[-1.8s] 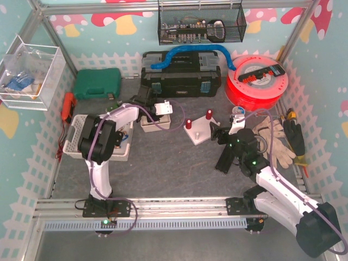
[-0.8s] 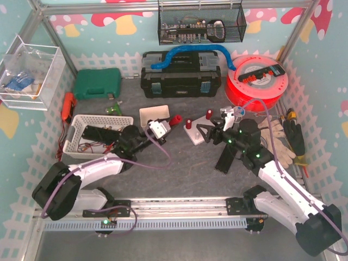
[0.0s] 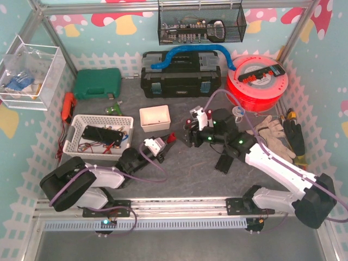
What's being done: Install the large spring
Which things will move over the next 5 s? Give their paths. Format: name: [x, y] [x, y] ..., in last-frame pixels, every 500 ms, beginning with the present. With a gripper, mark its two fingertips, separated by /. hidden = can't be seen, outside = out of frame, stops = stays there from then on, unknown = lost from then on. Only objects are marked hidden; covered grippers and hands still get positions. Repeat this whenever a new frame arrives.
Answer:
large red spring: [171, 138] [174, 140] [177, 138] hidden hidden hidden hidden hidden [218, 127] stops
robot's left gripper: [171, 136]/[175, 141] [174, 138]/[177, 143] [173, 137]/[177, 142] [168, 127]/[182, 143] [168, 127]/[183, 144] [169, 128]/[183, 145] [169, 128]/[183, 145] [170, 128]/[184, 145] [167, 122]/[183, 137] [161, 104]/[178, 109] [144, 97]/[154, 97]
robot's right gripper: [176, 134]/[185, 127] [170, 137]/[179, 132] [172, 138]/[174, 136] [197, 121]/[202, 120] [222, 118]/[227, 118] [219, 120]/[225, 120] [219, 117]/[224, 117] [215, 121]/[222, 121] [213, 114]/[226, 114] [209, 119]/[226, 121] [214, 121]/[232, 124]

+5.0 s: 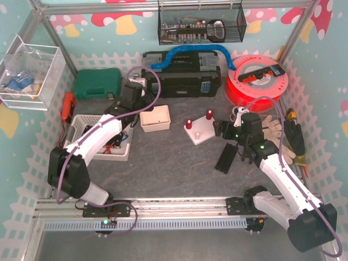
small white plastic bin: [155, 119] [155, 119] [155, 119] [155, 119] [156, 118] [154, 119] [151, 117] [150, 116] stops
robot's left gripper: [143, 98]/[153, 98] [154, 109]/[162, 113] [157, 115]/[162, 122] [156, 118]/[161, 126] [157, 124]/[160, 128] [161, 121]/[161, 122] [159, 113]/[161, 114] [154, 111]/[161, 112] [144, 111]/[151, 112] [140, 115]/[148, 117] [143, 116]/[148, 117]
robot's right gripper: [214, 122]/[232, 125] [217, 128]/[236, 130] [219, 126]/[239, 128] [220, 127]/[240, 129] [222, 129]/[242, 131] [223, 129]/[243, 131] stops

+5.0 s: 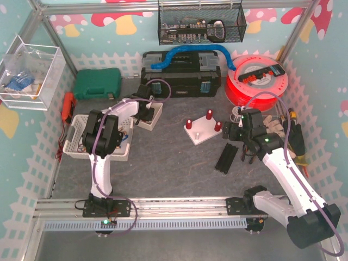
large red spring: hidden hidden [164, 106] [180, 124] [190, 134] [195, 136] [199, 133] [202, 132] [200, 132] [198, 133] [197, 135]
robot's left gripper: [143, 116]/[148, 117] [143, 103]/[148, 103] [163, 104]/[167, 106] [184, 128]/[187, 134] [190, 134]/[193, 140] [191, 135]/[195, 141] [187, 129]/[196, 141] [161, 127]/[179, 137] [148, 126]/[166, 131] [147, 128]/[165, 133] [146, 129]/[164, 135]
robot's right gripper: [224, 127]/[244, 129] [221, 120]/[242, 121] [207, 111]/[224, 110] [198, 121]/[207, 118] [188, 136]/[195, 132] [188, 137]/[195, 134] [191, 134]/[195, 132] [202, 128]/[207, 127] [199, 129]/[204, 128] [197, 130]/[201, 129] [194, 132]/[201, 131]

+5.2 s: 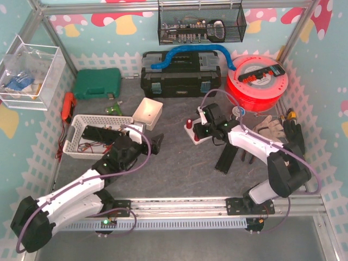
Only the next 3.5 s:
robot's left gripper: [144, 129]/[162, 135] [133, 121]/[154, 126] [102, 118]/[123, 117] [109, 121]/[129, 123] [110, 118]/[130, 120] [110, 115]/[129, 117] stops
robot's right gripper: [193, 130]/[203, 127] [207, 110]/[228, 108] [240, 112]/[262, 115] [244, 118]/[265, 120] [238, 120]/[260, 119] [237, 120]/[257, 120] [239, 118]/[259, 119] [239, 118]/[260, 119]

